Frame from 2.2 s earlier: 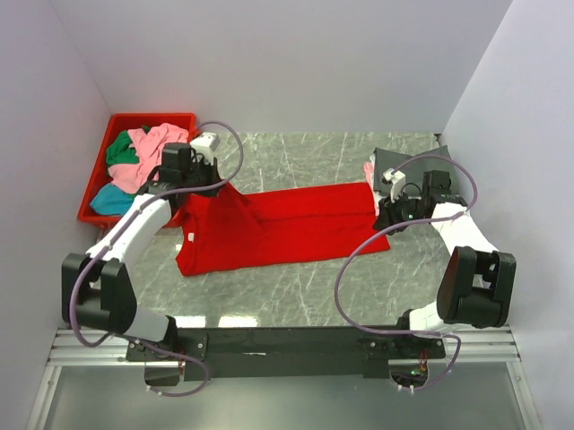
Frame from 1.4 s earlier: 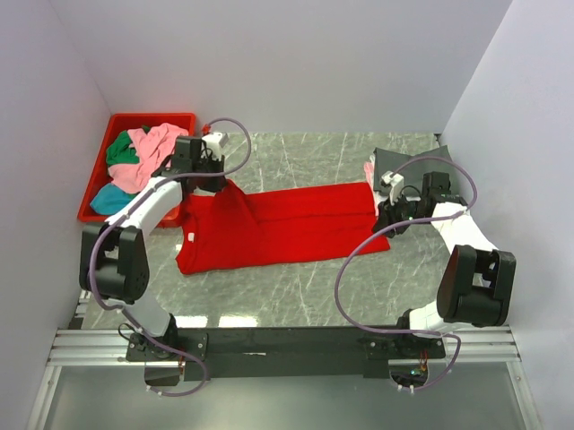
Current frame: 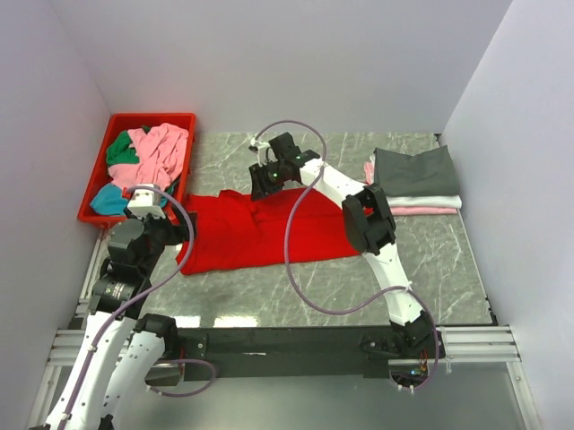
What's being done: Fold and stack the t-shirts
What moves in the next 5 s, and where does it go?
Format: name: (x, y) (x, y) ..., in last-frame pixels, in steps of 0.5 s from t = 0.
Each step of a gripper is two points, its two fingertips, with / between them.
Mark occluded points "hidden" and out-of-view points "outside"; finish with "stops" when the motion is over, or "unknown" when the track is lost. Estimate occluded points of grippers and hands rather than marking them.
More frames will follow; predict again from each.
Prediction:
robot's left gripper: (166, 213)/(195, 212) (167, 213)/(195, 212) (166, 213)/(195, 212) (168, 213)/(196, 212) (194, 249)/(205, 236) (198, 278)/(205, 262) (185, 278)/(189, 265) (182, 267)/(182, 267) (178, 267)/(178, 267) (180, 270)/(180, 270) (181, 273)/(181, 273)
robot's right gripper: (251, 201)/(258, 198) (249, 208)/(250, 207) (260, 199)/(260, 199) (260, 193)/(268, 186) (300, 207)/(307, 195) (360, 240)/(367, 231) (379, 246)/(388, 239) (383, 252)/(392, 247) (386, 245)/(386, 245) (405, 257)/(405, 256) (379, 248)/(386, 247)

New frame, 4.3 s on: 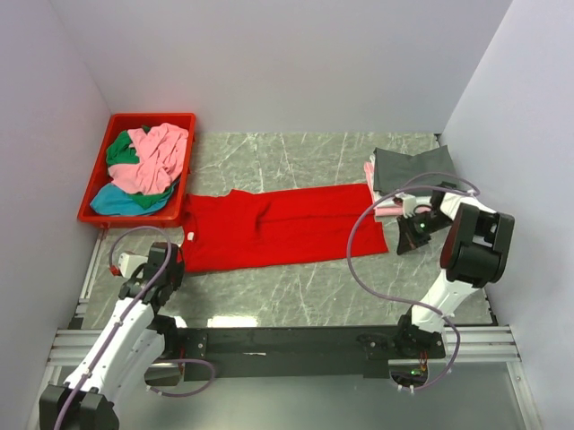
red t-shirt: (278, 228) (278, 229) (278, 230) (288, 242) (291, 247) (291, 248) (290, 247) (288, 241) (288, 232) (292, 219) (292, 219)
robot's left gripper: (179, 268)/(179, 268) (181, 273)/(181, 273) (181, 274)/(181, 274) (182, 274)/(182, 274) (179, 264)/(184, 248) (201, 224)/(210, 208) (210, 211)/(218, 200) (214, 208)/(214, 208) (241, 167)/(241, 167) (251, 138)/(260, 129) (148, 118)/(175, 102)
robot's right gripper: (398, 253)/(398, 253) (389, 248)/(396, 246) (382, 248)/(382, 248) (397, 274)/(397, 274) (404, 276)/(413, 270) (385, 250)/(393, 245) (380, 247)/(388, 242) (380, 246)/(388, 241) (381, 247)/(389, 241) (344, 274)/(348, 254) (282, 268)/(288, 248)

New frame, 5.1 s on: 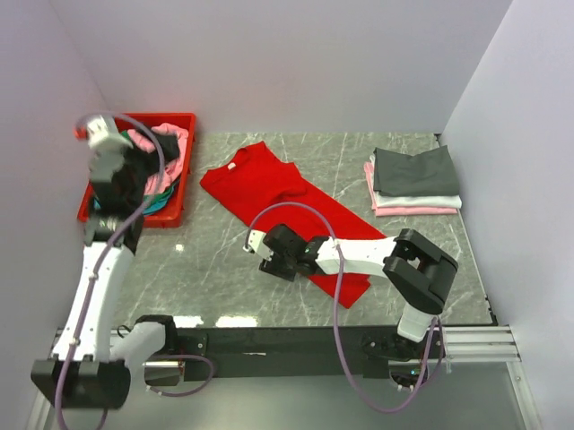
red t-shirt: (291, 219) (291, 219) (291, 219) (291, 219) (291, 219) (291, 222) (291, 227) (291, 232) (291, 233) (289, 230) (281, 223)
robot's left gripper: (148, 148)/(175, 133) (159, 212)/(185, 198) (166, 224)/(190, 209) (176, 228)/(198, 213) (176, 230)/(198, 214) (177, 230)/(199, 215) (179, 231)/(201, 216) (199, 220)/(216, 207) (216, 197)/(227, 189) (213, 192)/(217, 189) (222, 168)/(224, 167)
robot's right gripper: (283, 269)/(290, 250) (286, 258)/(287, 256) (248, 282)/(250, 272) (295, 262)/(302, 245) (295, 265)/(299, 255) (290, 267)/(290, 267) (252, 274)/(252, 274) (303, 192)/(311, 183) (324, 207)/(331, 202) (326, 211)/(333, 207) (328, 212)/(336, 207)

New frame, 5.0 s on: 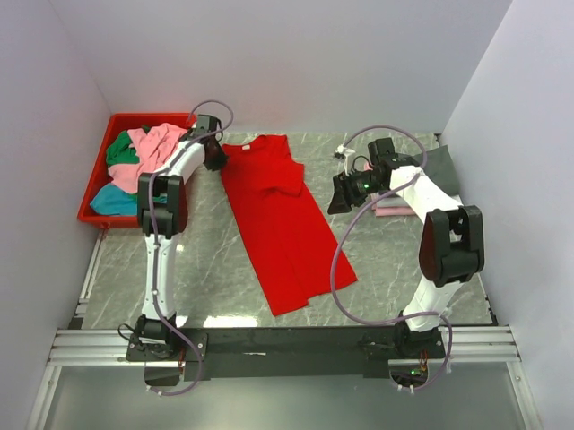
robot's left gripper: (222, 168)/(225, 167) (184, 150)/(206, 140) (166, 197)/(192, 193) stops
robot's right gripper: (328, 212)/(336, 207) (307, 185)/(318, 187) (295, 167)/(303, 174) (300, 167)/(301, 168) (304, 168)/(304, 168) (305, 164)/(305, 164) (301, 165)/(301, 165) (292, 164)/(292, 164) (278, 174)/(280, 174) (265, 183)/(271, 182) (284, 158)/(284, 158)

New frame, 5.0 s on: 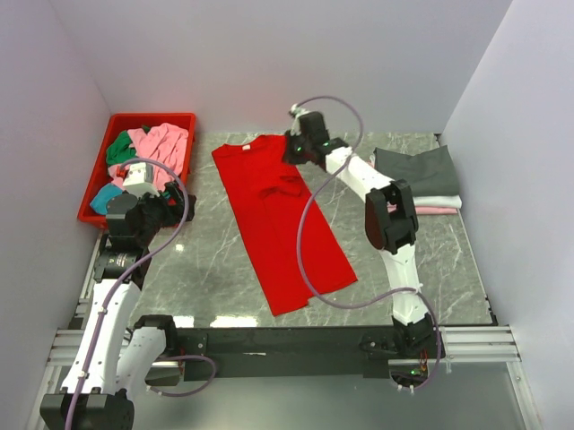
robot's left gripper: (168, 199)/(194, 196) (169, 200)/(195, 197) (169, 200)/(196, 197) (245, 226)/(263, 236) (289, 311)/(297, 333) (288, 296)/(297, 314) (291, 299)/(294, 309) (289, 298)/(290, 305) (272, 295)/(275, 318) (281, 306)/(281, 306) (275, 307)/(275, 307)
robot's right gripper: (282, 161)/(282, 161) (282, 169)/(282, 169) (278, 176)/(278, 176) (312, 181)/(324, 158) (352, 285)/(344, 258) (358, 295)/(348, 272) (356, 292)/(347, 271) (350, 287)/(341, 268) (347, 285)/(338, 265) (348, 287)/(339, 267) (346, 290)/(336, 275)

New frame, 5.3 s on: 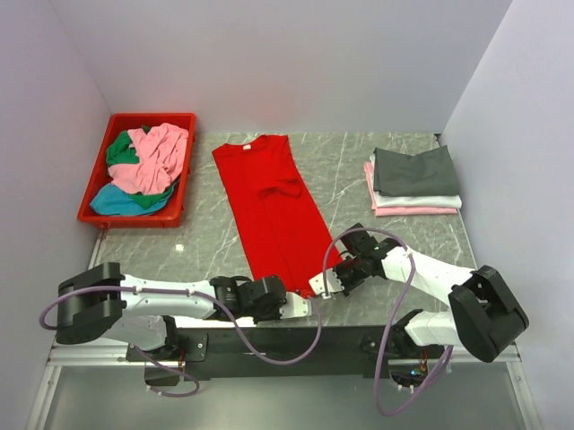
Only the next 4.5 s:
red t-shirt: (277, 220) (272, 209) (270, 197) (269, 193) (269, 193) (269, 192) (267, 189) stops
robot's left gripper: (275, 307)/(275, 307) (266, 262)/(266, 262) (244, 214)/(244, 214) (246, 205)/(246, 205) (243, 203)/(243, 203) (209, 159)/(232, 176) (257, 237)/(262, 261) (254, 235)/(260, 258) (249, 232)/(255, 253) (253, 242)/(253, 242)
robot's right gripper: (336, 282)/(336, 282) (321, 237)/(321, 237) (299, 196)/(299, 196) (299, 191)/(299, 191) (298, 189)/(298, 189) (296, 176)/(307, 163) (326, 233)/(321, 215) (321, 229)/(316, 210) (318, 234)/(312, 216) (315, 228)/(315, 228)

